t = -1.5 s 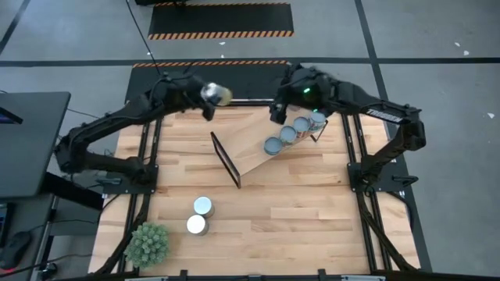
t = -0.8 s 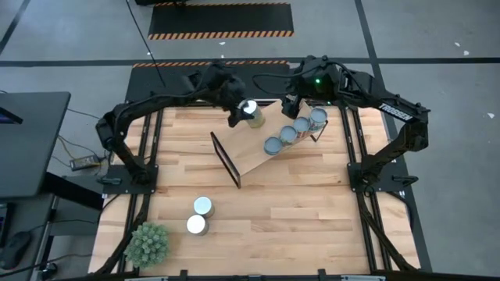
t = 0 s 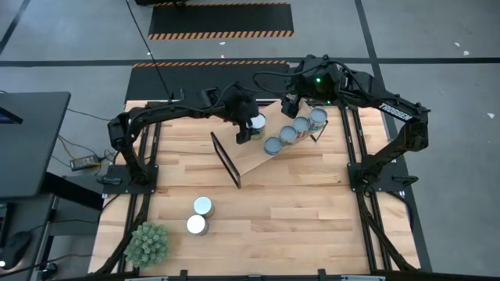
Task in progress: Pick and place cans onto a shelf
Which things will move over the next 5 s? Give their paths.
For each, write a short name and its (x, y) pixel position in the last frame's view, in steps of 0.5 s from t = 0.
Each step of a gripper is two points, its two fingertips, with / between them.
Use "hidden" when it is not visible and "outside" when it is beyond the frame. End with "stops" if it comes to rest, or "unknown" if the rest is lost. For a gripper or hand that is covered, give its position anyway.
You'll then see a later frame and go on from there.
can with green and yellow label: (257, 126) (257, 124) (257, 123) (262, 121) (268, 119) (271, 117) (276, 112) (280, 109) stops
robot's left gripper: (257, 116)/(259, 133) (261, 107)/(264, 124) (250, 98)/(254, 116) (239, 120)/(243, 134) (253, 118)/(256, 132) (258, 113)/(263, 126) (263, 109)/(270, 121) (264, 98)/(271, 109) (261, 96)/(269, 108) (266, 93)/(273, 105) (265, 87)/(273, 99)

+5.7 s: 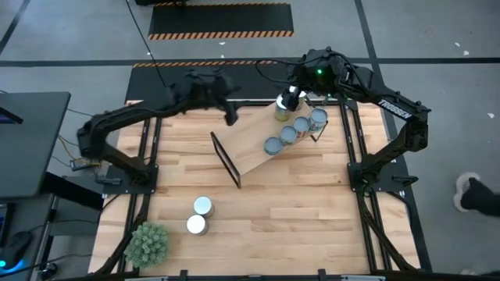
robot's left gripper: (243, 89)/(249, 102) (219, 128)/(222, 136) (206, 164)/(207, 173) (203, 183)/(207, 193) (207, 201)/(213, 212) (195, 198)/(201, 210) (195, 195)/(207, 210) (196, 196)/(210, 209) (199, 199)/(213, 212) (200, 201)/(213, 215) (203, 203)/(215, 218)
robot's right gripper: (275, 87)/(286, 67) (274, 82)/(286, 63) (263, 88)/(273, 69) (250, 123)/(255, 101) (269, 158)/(270, 136) (264, 162)/(267, 139) (261, 160)/(265, 136) (258, 161)/(262, 137) stops

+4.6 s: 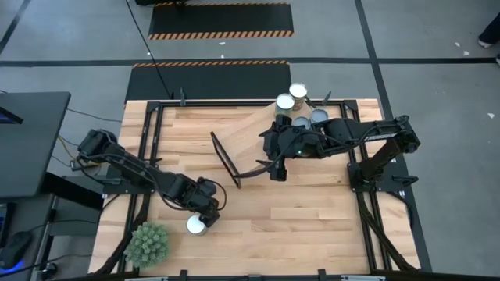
can with olive-yellow label: (206, 206) (209, 205) (209, 201) (202, 181) (194, 162) (190, 140) (192, 121) (211, 115) (229, 110) (241, 105) (250, 112)
robot's left gripper: (201, 201)/(214, 216) (203, 203)/(215, 218) (205, 203)/(214, 214) (199, 188)/(210, 199) (187, 167)/(199, 176) (184, 151)/(196, 160) (189, 122)/(202, 129) (205, 113)/(218, 119) (220, 105)/(232, 113) (231, 98)/(243, 106) (240, 108)/(252, 116)
robot's right gripper: (257, 160)/(260, 136) (256, 160)/(259, 136) (256, 161)/(259, 137) (259, 157)/(261, 133) (256, 150)/(260, 126) (256, 145)/(260, 122) (255, 138)/(260, 115) (258, 128)/(264, 106) (271, 119)/(279, 98) (283, 114)/(292, 93) (284, 115)/(293, 94)

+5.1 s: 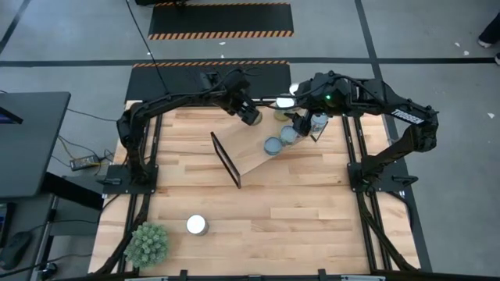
can with olive-yellow label: (252, 114) (254, 119) (256, 124) stops
robot's left gripper: (242, 110)/(254, 117) (244, 106)/(256, 114) (248, 119)/(259, 128) (246, 119)/(256, 130) (251, 116)/(261, 129) (256, 108)/(267, 120) (258, 103)/(269, 115) (255, 109)/(266, 122) (251, 115)/(260, 129) (256, 109)/(265, 123) (260, 102)/(268, 117)

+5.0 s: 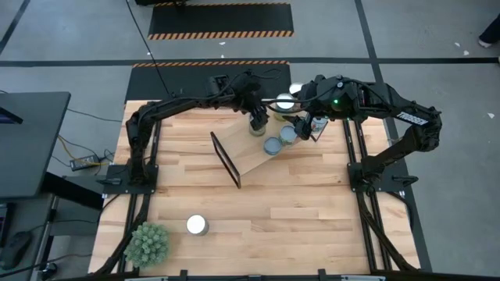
can with olive-yellow label: (258, 123) (258, 123) (258, 123) (261, 122) (264, 120) (263, 121) (262, 121) (263, 121) (264, 121) (266, 119) (269, 119)
robot's left gripper: (260, 102)/(268, 117) (239, 102)/(244, 119) (244, 114)/(249, 131) (255, 110)/(263, 127) (259, 107)/(268, 123) (266, 98)/(276, 114) (249, 102)/(254, 120) (242, 115)/(249, 130) (245, 114)/(254, 125) (251, 119)/(260, 130) (256, 116)/(263, 129)

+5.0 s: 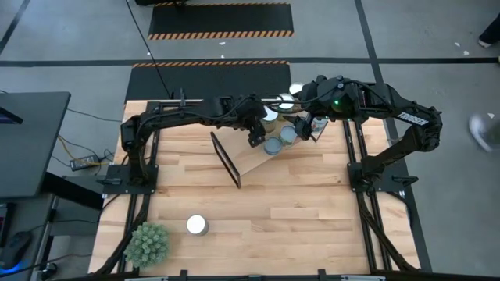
robot's left gripper: (256, 116)/(263, 129) (258, 127)/(260, 139) (259, 125)/(261, 134) (260, 127)/(262, 136) (246, 135)/(248, 145) (231, 160)/(234, 179) (212, 196)/(215, 216) (186, 223)/(189, 243) (172, 216)/(179, 234) (183, 218)/(188, 237) (193, 218)/(198, 237)
robot's right gripper: (283, 117)/(293, 96) (283, 118)/(293, 97) (283, 117)/(292, 97) (283, 117)/(293, 97) (284, 118)/(293, 98) (284, 119)/(293, 98) (283, 124)/(290, 102) (283, 127)/(289, 105) stops

